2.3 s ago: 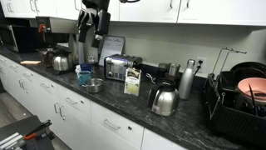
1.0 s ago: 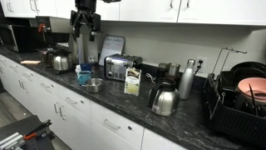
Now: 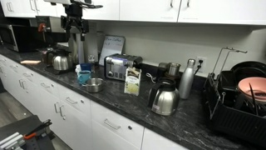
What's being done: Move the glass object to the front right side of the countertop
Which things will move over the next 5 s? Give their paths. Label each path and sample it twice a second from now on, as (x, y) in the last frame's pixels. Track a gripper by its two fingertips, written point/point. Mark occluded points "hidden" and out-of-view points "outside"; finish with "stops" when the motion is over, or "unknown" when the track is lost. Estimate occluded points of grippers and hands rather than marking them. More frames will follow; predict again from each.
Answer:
gripper: (83, 41)/(70, 38) (84, 41)/(70, 38) (79, 36)/(65, 34) (76, 37)/(62, 35) (76, 37)/(62, 35) (77, 39)/(64, 37) (81, 42)/(69, 41) (81, 43)/(69, 41) (81, 45)/(70, 44) (87, 51)/(76, 51) (89, 55)/(80, 55)

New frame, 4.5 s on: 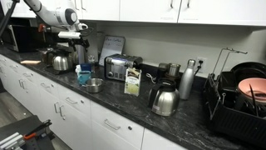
clear glass bottle: (91, 65) (91, 65) (91, 65) (91, 65) (91, 65) (91, 65) (91, 65) (92, 65) (94, 63) (97, 58) (99, 51)
gripper: (87, 52)/(76, 51) (89, 55)/(79, 54) (89, 55)/(79, 54) (92, 55)/(82, 54) (96, 57)/(86, 57) (98, 57)/(89, 57) (98, 58)/(89, 58) (96, 59)/(91, 59) (97, 58)/(92, 58) (99, 53)/(94, 53) (102, 47)/(97, 47)

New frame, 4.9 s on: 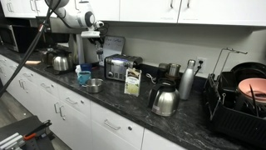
clear glass bottle: (99, 52) (98, 47) (96, 45) (101, 47) (101, 47) (106, 51) (110, 59) (111, 67) (110, 72) (110, 75) (110, 77)
gripper: (102, 47)/(97, 47) (100, 41)/(95, 41) (96, 36)/(91, 37) (102, 38)/(98, 39) (102, 38)/(98, 39) (105, 42)/(101, 43) (114, 52)/(112, 52) (113, 61)/(112, 60) (113, 65)/(113, 64) (112, 69)/(113, 68) (112, 70)/(112, 69)

